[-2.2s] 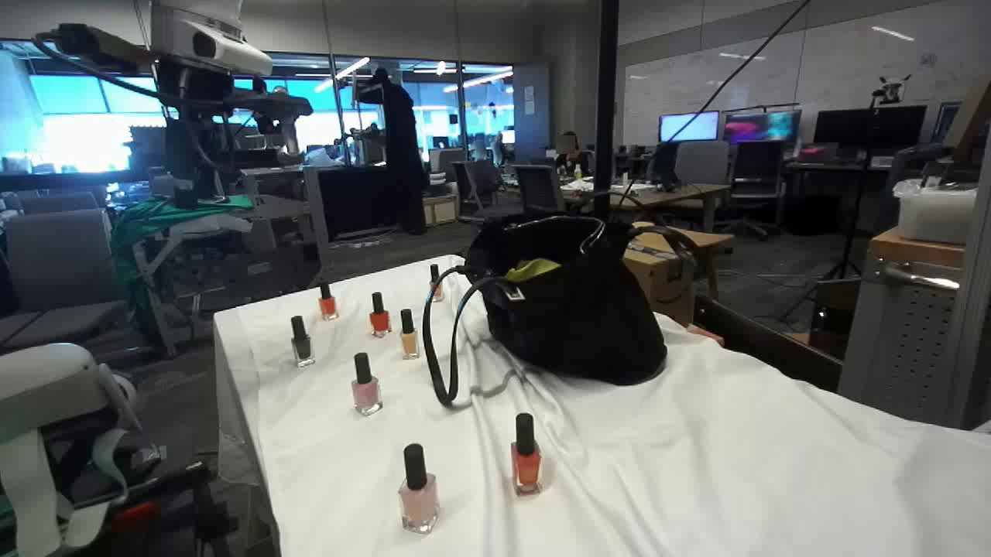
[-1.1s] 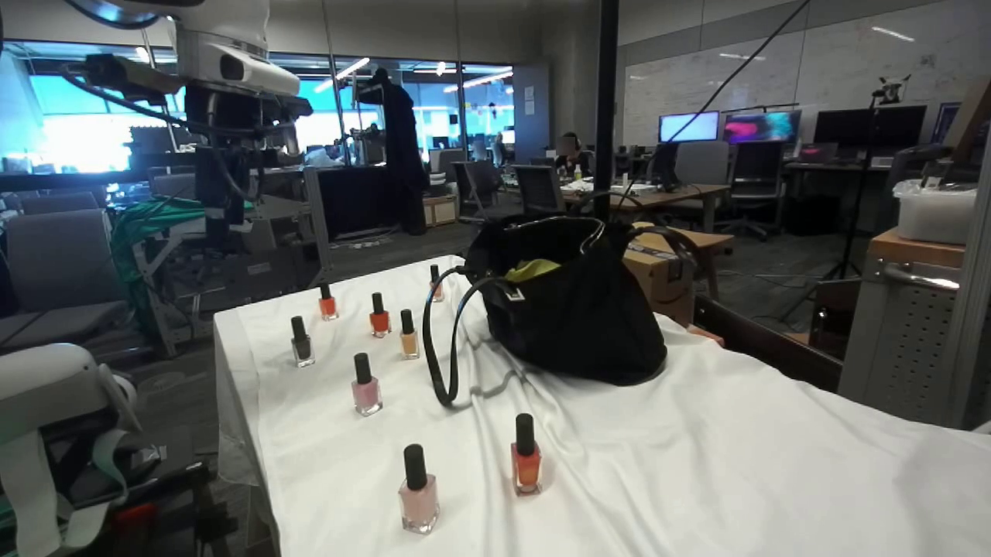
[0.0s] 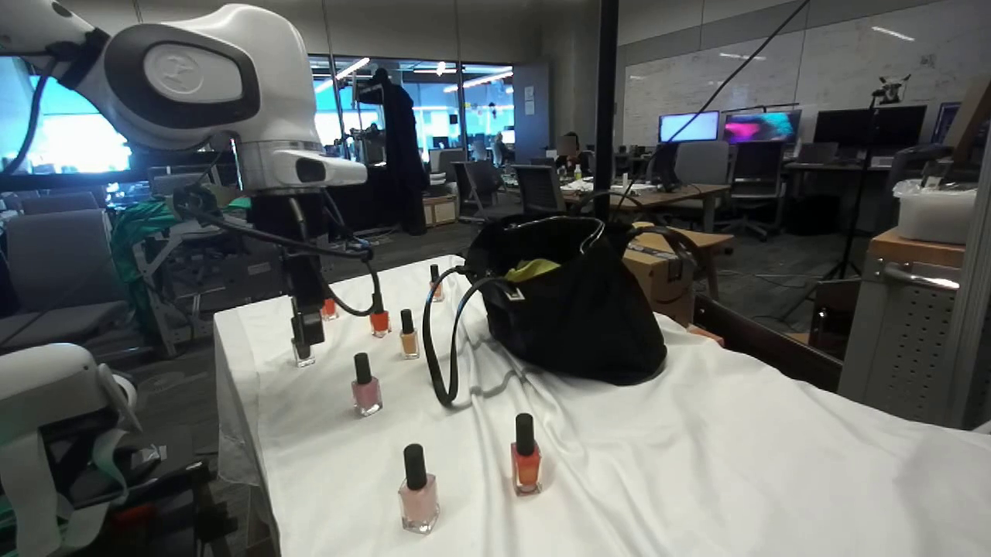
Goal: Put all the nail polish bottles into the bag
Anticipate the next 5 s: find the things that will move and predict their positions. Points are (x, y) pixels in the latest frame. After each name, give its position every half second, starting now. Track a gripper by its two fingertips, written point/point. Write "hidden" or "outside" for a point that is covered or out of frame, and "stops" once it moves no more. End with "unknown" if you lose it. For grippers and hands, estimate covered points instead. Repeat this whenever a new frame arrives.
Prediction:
mauve pink nail polish bottle: (365, 385) (365, 385) (365, 385) (365, 385) (365, 385) (365, 385) (368, 389) (369, 391) (382, 355) (413, 292) (462, 242)
gripper: (313, 344)/(304, 325) (355, 373)/(329, 353) (379, 397)/(344, 373) (389, 404)/(350, 380) (399, 408)/(358, 385) (403, 410)/(361, 388) (398, 415)/(367, 400) (394, 417)/(374, 409) (397, 388)/(377, 382) (435, 312)/(415, 311) (488, 258)/(468, 259)

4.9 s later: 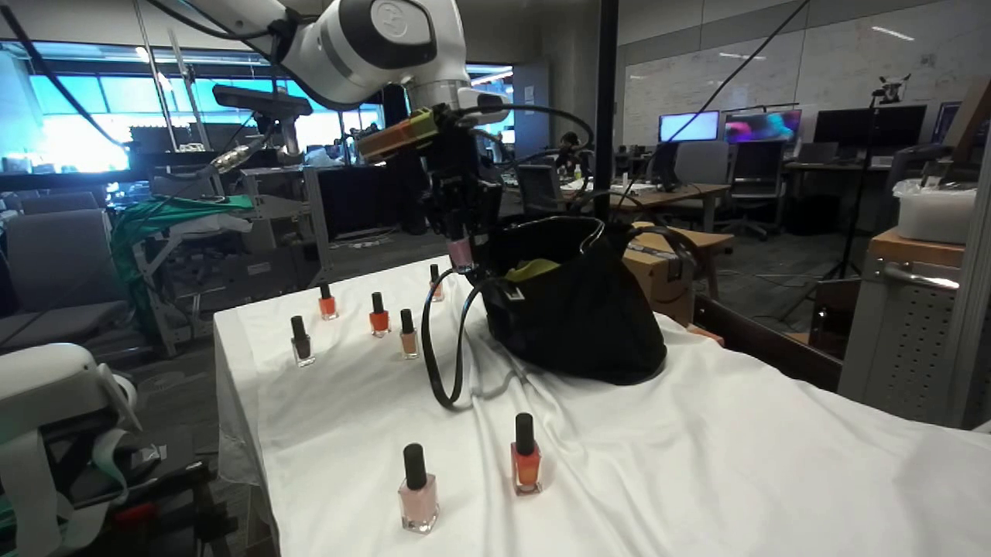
mauve pink nail polish bottle: (457, 243) (494, 237) hidden hidden hidden hidden hidden hidden hidden hidden hidden
gripper: (481, 263)/(462, 264) (524, 249)/(505, 250) (550, 244)/(521, 245) (555, 232)/(514, 235) (523, 235)/(487, 236) (472, 249)/(443, 249) (424, 272)/(399, 270) (387, 298)/(366, 291) (390, 311)/(370, 302) (403, 321)/(384, 309) (412, 331)/(393, 318)

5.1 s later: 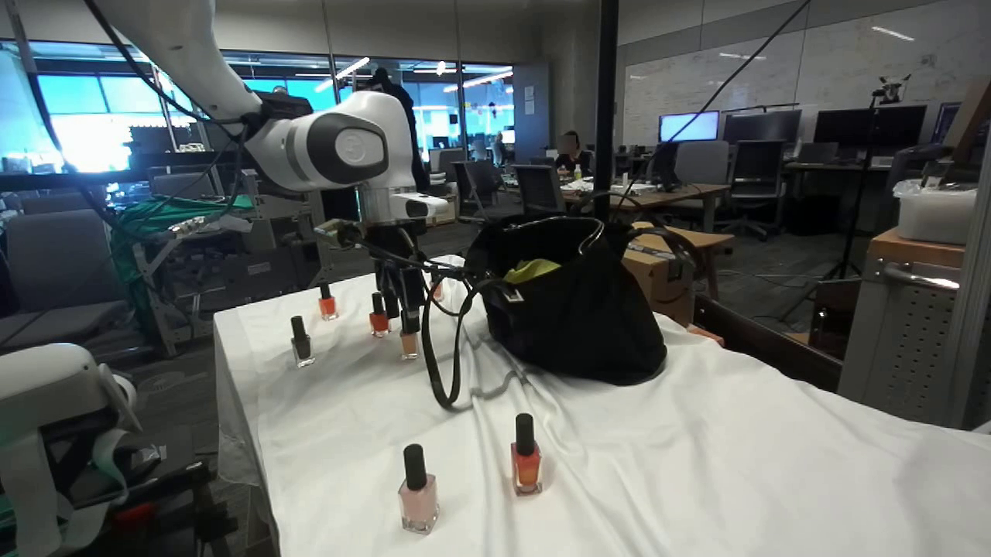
gripper: (413, 332)/(394, 319) (413, 340)/(395, 326) (413, 345)/(395, 329) (415, 350)/(398, 333) (420, 352)/(402, 334) (421, 354)/(403, 336) (425, 353)/(406, 335) (425, 353)/(405, 335) (424, 354)/(405, 336) (420, 355)/(409, 344) (413, 356)/(404, 347)

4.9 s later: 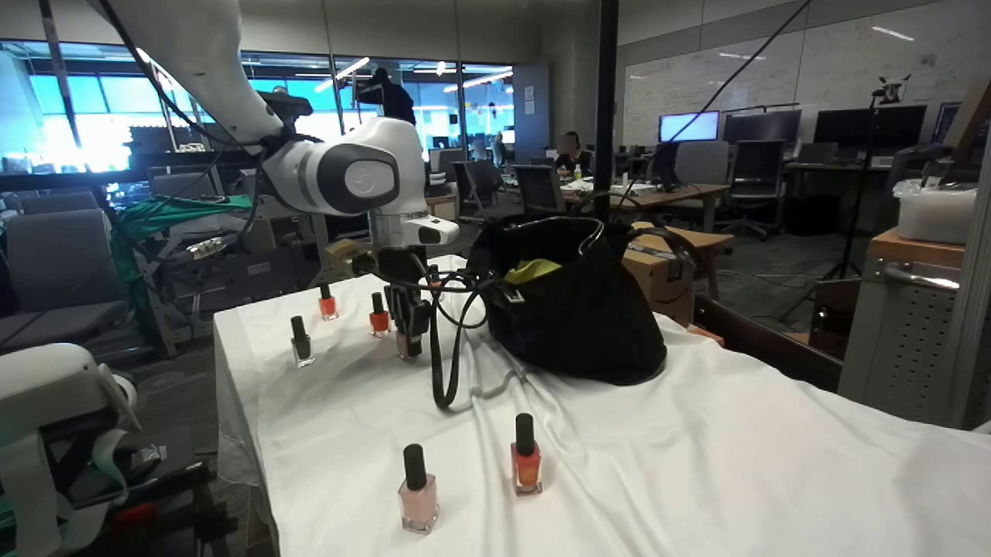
peach nail polish bottle: (404, 334) (408, 302) (413, 269) (454, 228) (488, 212) hidden hidden hidden hidden hidden hidden
gripper: (415, 355)/(406, 347) (405, 342)/(396, 335) (421, 290)/(411, 286) (468, 244)/(458, 242) (512, 232)/(500, 230) (526, 236)/(509, 233) (512, 212)/(488, 208) (472, 185)/(453, 183) (446, 187)/(432, 184) (490, 272)/(475, 241) (500, 354)/(485, 300)

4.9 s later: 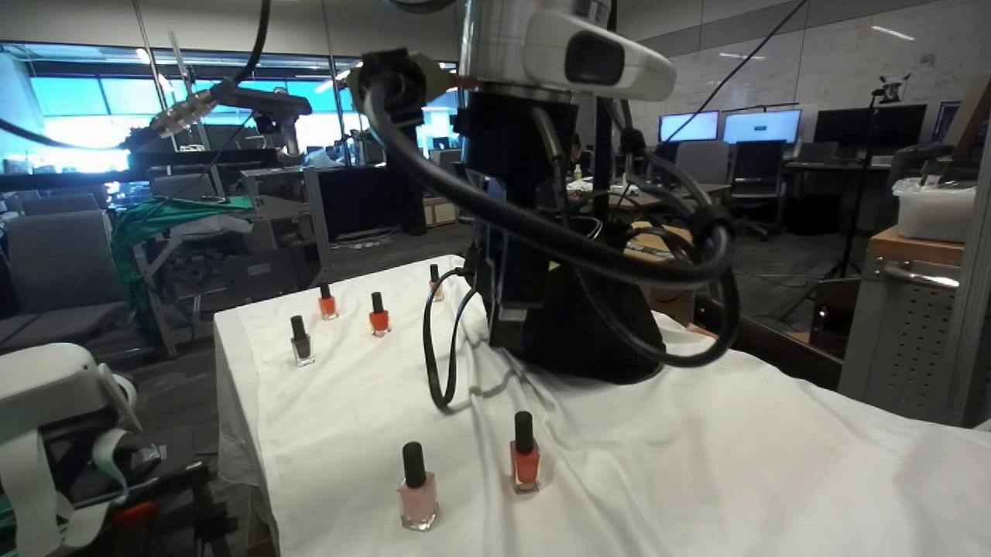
gripper: (502, 349)/(486, 296) (493, 391)/(478, 333) (516, 449)/(495, 383) (547, 479)/(520, 412) (559, 489)/(525, 427) (569, 500)/(532, 438) (577, 507)/(539, 445) (580, 517)/(541, 454) (580, 520)/(540, 457) stops

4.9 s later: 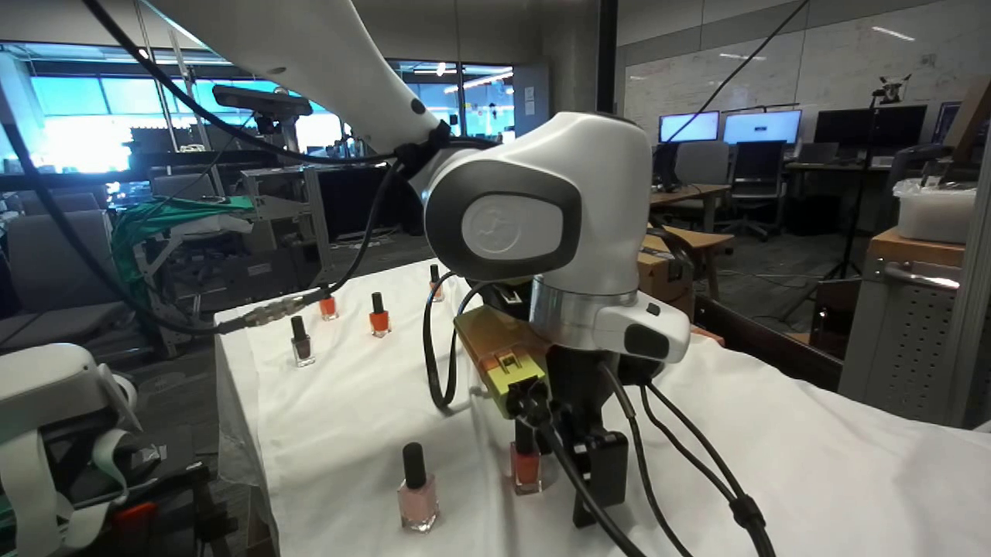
gripper: (582, 524)/(543, 459) (588, 520)/(547, 455) (582, 513)/(542, 449) (563, 514)/(525, 449) (552, 517)/(515, 452) (556, 507)/(518, 444) (567, 484)/(526, 428) (566, 480)/(524, 425) (559, 486)/(519, 429) (551, 493)/(512, 435) (546, 499)/(508, 439)

